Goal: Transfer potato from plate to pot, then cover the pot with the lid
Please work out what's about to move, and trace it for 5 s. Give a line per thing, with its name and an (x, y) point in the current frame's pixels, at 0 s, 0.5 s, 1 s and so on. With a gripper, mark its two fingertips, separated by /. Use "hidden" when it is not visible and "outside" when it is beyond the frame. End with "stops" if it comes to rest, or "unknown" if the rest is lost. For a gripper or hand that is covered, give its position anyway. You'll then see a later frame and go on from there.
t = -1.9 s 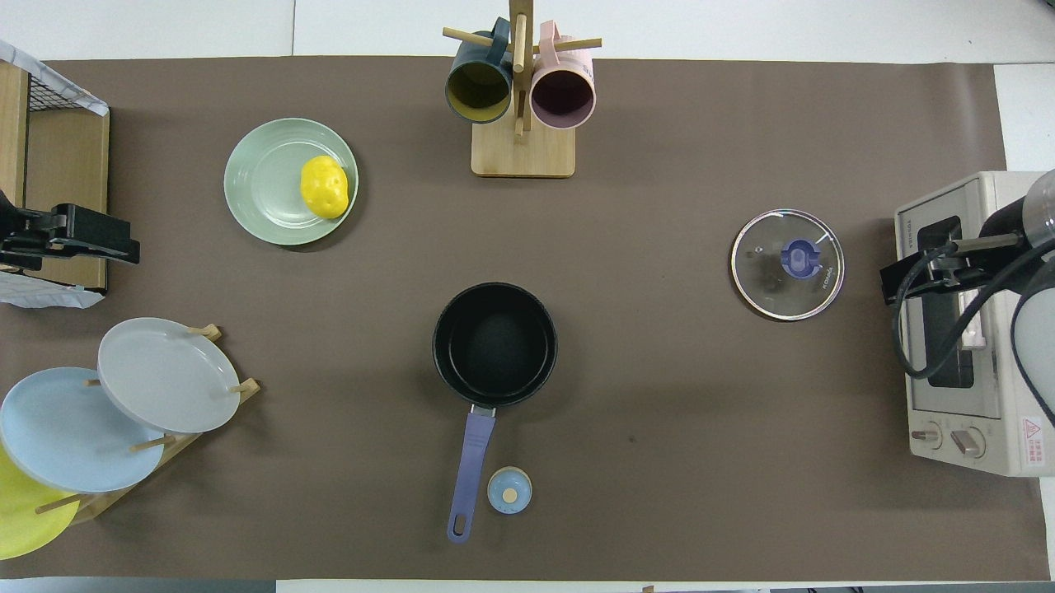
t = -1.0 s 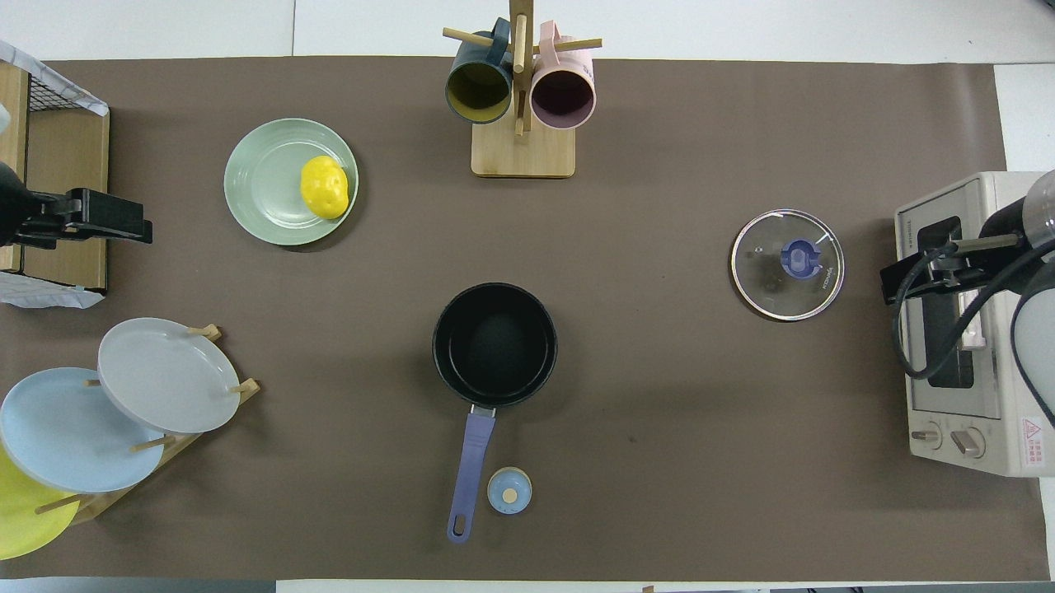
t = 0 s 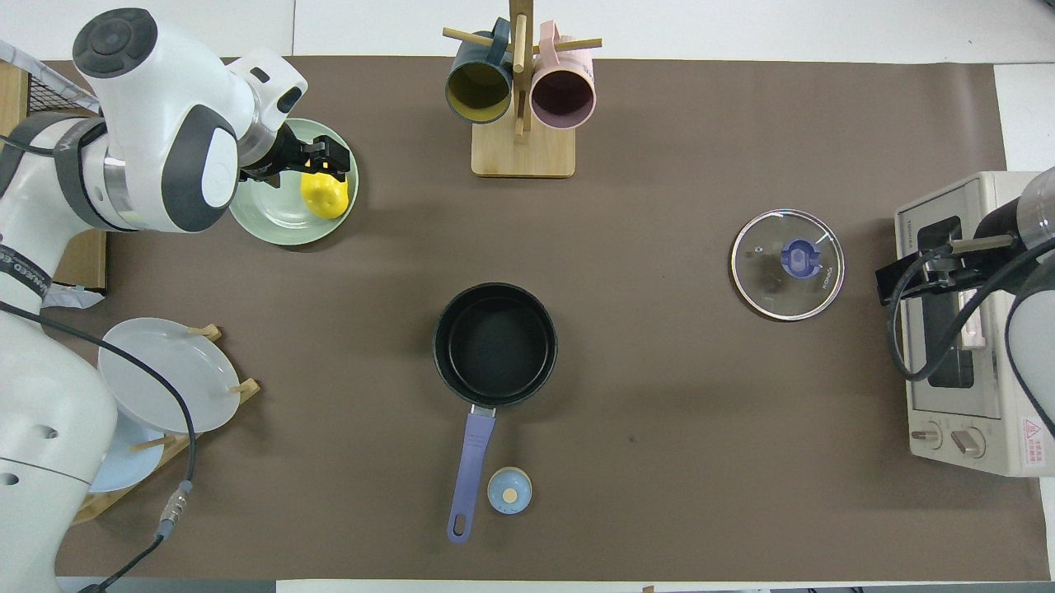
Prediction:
yellow potato: (325, 186) (325, 186) (325, 186) (316, 186) (316, 179) (320, 180) (481, 340) (492, 350) (497, 361) stops
robot's left gripper: (339, 171)/(279, 176) (340, 182)/(281, 185) (344, 187)/(288, 191) (333, 184)/(293, 188) (331, 170)/(290, 176) (381, 240)/(327, 249) (502, 338)/(455, 340) (511, 346)/(468, 348) (514, 362)/(472, 363) (518, 366)/(478, 366) (527, 359)/(468, 359)
robot's right gripper: (978, 285)/(886, 295) (922, 249)/(842, 267) (872, 212)/(805, 235) (840, 214)/(779, 236) (819, 218)/(763, 239) (822, 219)/(768, 243) (819, 231)/(766, 254) (823, 237)/(770, 259) (823, 241)/(771, 263) (819, 246)/(774, 265) (813, 248)/(777, 264)

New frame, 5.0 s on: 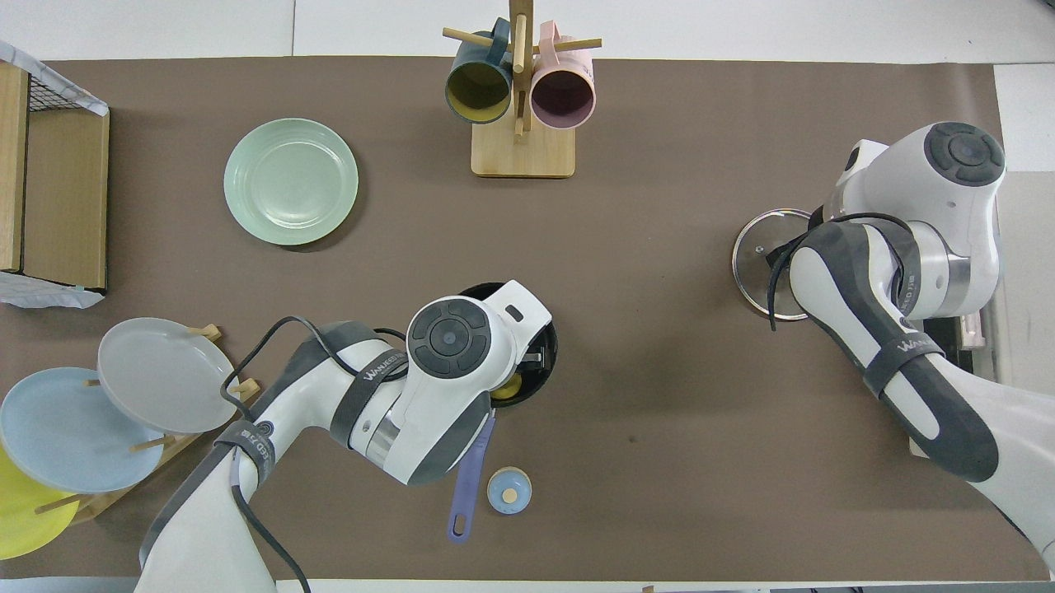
glass lid with blue knob: (786, 264) (786, 264) (782, 263) (746, 265) (623, 291) hidden hidden hidden hidden hidden hidden
robot's left gripper: (527, 358)/(467, 359) (459, 285)/(388, 292) (240, 197)/(159, 203) (158, 224)/(69, 225) (143, 235)/(53, 237) (138, 257)/(47, 260) (136, 247)/(44, 249) stops
robot's right gripper: (813, 248)/(777, 264) (813, 248)/(777, 264) (809, 249)/(774, 266) (791, 243)/(752, 263) (661, 277)/(615, 293) (546, 300)/(499, 310) (510, 307)/(463, 316) (508, 326)/(462, 332) (513, 332)/(468, 338) stops

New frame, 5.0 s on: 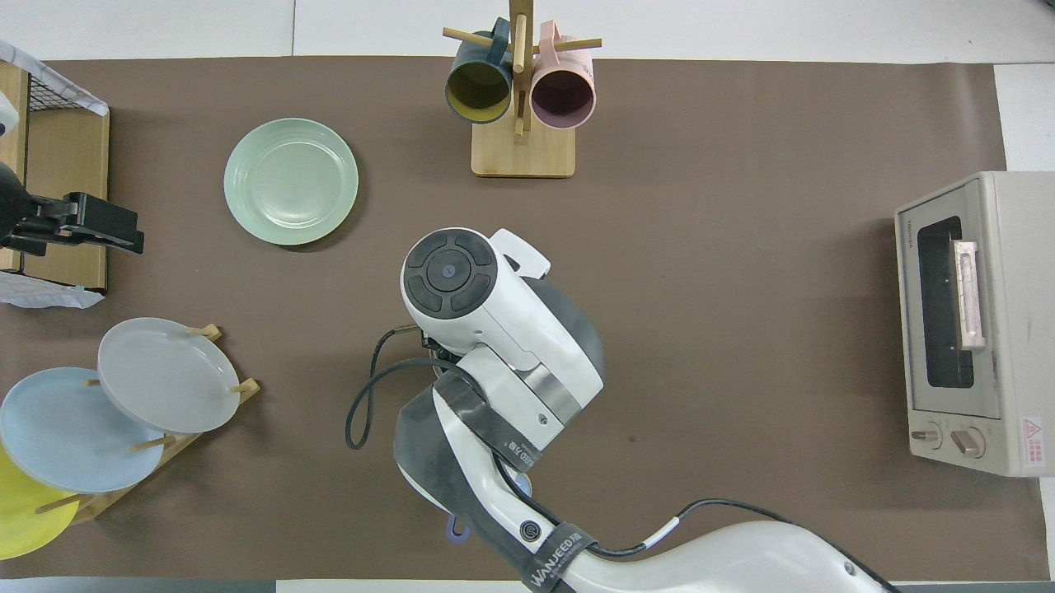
robot's right gripper: (513, 335)/(468, 341) (522, 334)/(458, 342) (546, 312)/(477, 317) (679, 273)/(596, 272) (945, 263)/(852, 274) (964, 287)/(870, 297) (971, 284)/(877, 295) (974, 284)/(880, 293) (977, 284)/(882, 292) (981, 284)/(888, 291) (995, 285)/(902, 289)

